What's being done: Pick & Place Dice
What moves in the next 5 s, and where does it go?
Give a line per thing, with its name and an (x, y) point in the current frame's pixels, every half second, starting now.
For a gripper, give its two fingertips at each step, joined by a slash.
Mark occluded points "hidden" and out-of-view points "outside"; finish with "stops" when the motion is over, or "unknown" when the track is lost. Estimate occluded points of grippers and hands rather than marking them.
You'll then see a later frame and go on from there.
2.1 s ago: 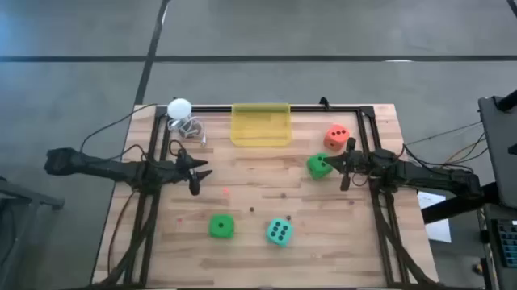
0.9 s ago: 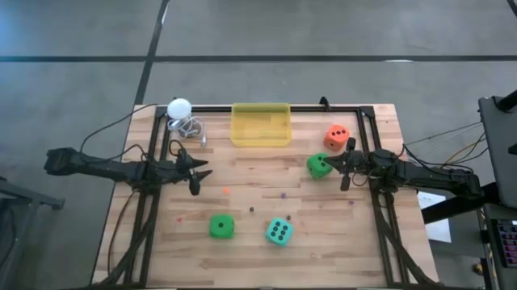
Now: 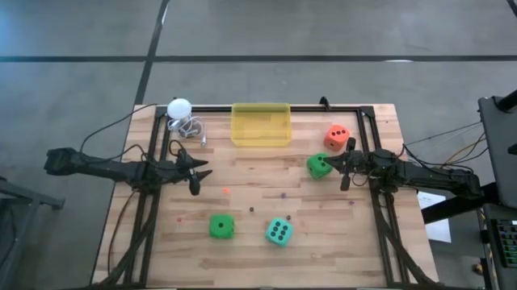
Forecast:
robot's right gripper: (323, 160)/(323, 160) (323, 160)/(323, 160) (324, 157)/(324, 157) (325, 155)/(325, 155) (324, 153)/(324, 153) (324, 158)/(324, 158) (321, 166)/(321, 162) (324, 160)/(326, 152) (324, 167)/(326, 156) (325, 178)/(325, 165) (324, 176)/(323, 164)

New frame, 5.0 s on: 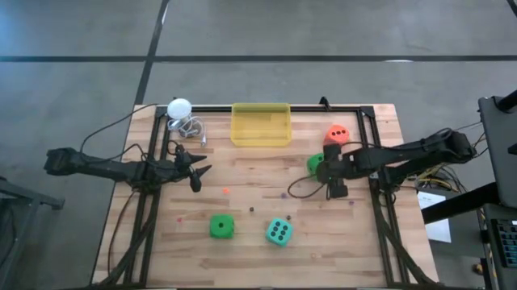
large green die: (319, 166) (316, 164) (314, 161) (313, 160) (315, 161) (317, 163) (313, 156) (304, 141) (293, 123) (287, 121) (280, 118)
robot's right gripper: (324, 176)/(323, 164) (320, 177)/(318, 166) (316, 172)/(315, 162) (315, 168)/(315, 165) (315, 168)/(315, 165) (317, 167)/(317, 167) (315, 159)/(315, 159) (308, 143)/(308, 143) (292, 126)/(292, 126) (283, 117)/(283, 117) (276, 116)/(276, 116)

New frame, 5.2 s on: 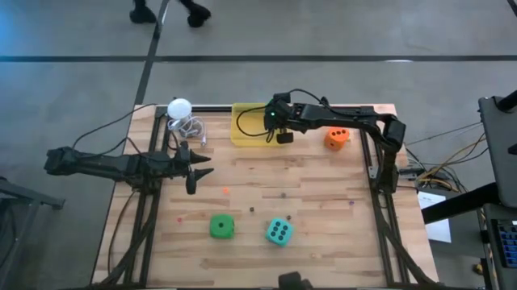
robot's left gripper: (211, 159)/(214, 169) (211, 160)/(213, 170) (211, 160)/(213, 170) (211, 160)/(213, 170) (211, 160)/(213, 170) (209, 157)/(213, 167) (204, 154)/(209, 163) (203, 153)/(209, 162) (205, 158)/(210, 166) (202, 192)/(206, 198) (193, 200)/(194, 210)
robot's right gripper: (276, 116)/(276, 116) (277, 117)/(277, 117) (276, 118)/(276, 118) (277, 123)/(277, 120) (274, 126)/(275, 116) (270, 131)/(272, 121) (270, 132)/(272, 122) (271, 133)/(272, 122) (271, 134)/(272, 123) (273, 138)/(274, 128) (275, 143)/(276, 132)

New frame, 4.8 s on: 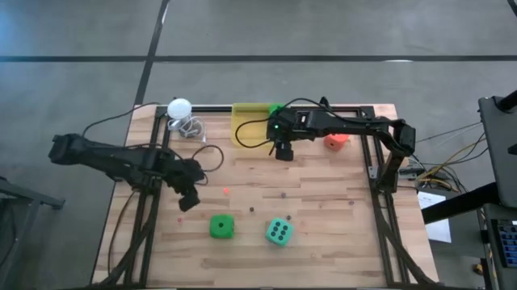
tiny pink die: (179, 220) hidden hidden hidden hidden hidden hidden hidden hidden hidden (229, 142)
robot's left gripper: (197, 194)/(199, 202) (186, 210)/(186, 222) (182, 212)/(181, 223) (178, 214)/(177, 224) (180, 215)/(179, 224) (180, 215)/(180, 224) (181, 215)/(181, 223) (182, 219)/(182, 221) (193, 218)/(192, 221) (214, 173)/(215, 175) (230, 138)/(231, 139)
robot's right gripper: (276, 142)/(277, 132) (283, 141)/(286, 130) (304, 157)/(305, 147) stops

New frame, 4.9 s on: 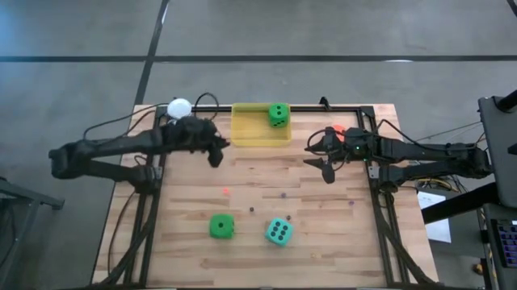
robot's left gripper: (228, 142)/(229, 144) (244, 127)/(245, 129) (242, 127)/(243, 128) (238, 131)/(239, 132) (237, 133)/(238, 135) (239, 135)/(241, 139) (238, 135)/(242, 142) (235, 136)/(239, 143) (239, 131)/(243, 137) (242, 129)/(243, 138) (240, 125)/(242, 136)

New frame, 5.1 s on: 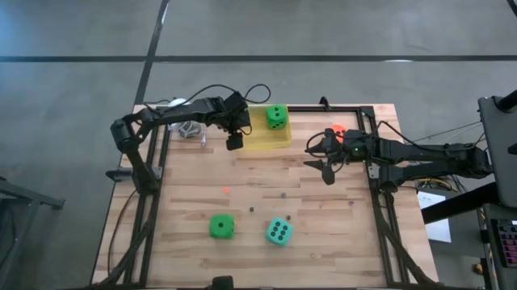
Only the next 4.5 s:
robot's left gripper: (240, 126)/(241, 137) (242, 122)/(241, 134) (241, 126)/(240, 136) (251, 128)/(250, 138) (254, 125)/(253, 135) (253, 120)/(252, 130) (254, 118)/(254, 129) (253, 118)/(254, 129) (250, 119)/(251, 130) (238, 133)/(238, 143)
robot's right gripper: (303, 162)/(305, 152) (303, 162)/(304, 151) (300, 157)/(302, 146) (281, 136)/(285, 128) (259, 122)/(264, 115) (253, 117)/(258, 110) (255, 115)/(260, 108) (253, 118)/(258, 111) (259, 116)/(265, 108) (283, 117)/(289, 109)

